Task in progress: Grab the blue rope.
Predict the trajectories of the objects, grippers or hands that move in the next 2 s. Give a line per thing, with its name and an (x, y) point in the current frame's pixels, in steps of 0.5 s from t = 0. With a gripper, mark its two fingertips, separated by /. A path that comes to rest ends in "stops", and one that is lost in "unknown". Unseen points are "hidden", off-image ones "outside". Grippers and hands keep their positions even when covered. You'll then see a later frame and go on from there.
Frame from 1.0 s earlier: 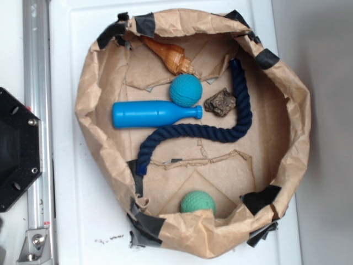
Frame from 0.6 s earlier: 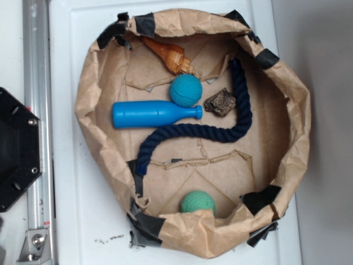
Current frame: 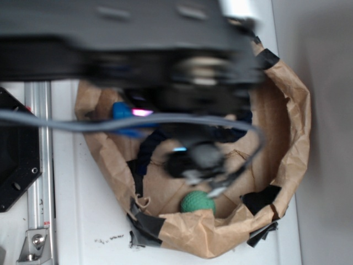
dark blue rope: (206, 131) (206, 131) (208, 130) (213, 127) (217, 124)
black robot gripper: (165, 91)/(221, 94) (160, 109)/(203, 129) (139, 132)/(176, 136) (148, 119)/(175, 121) (157, 105)/(174, 106)

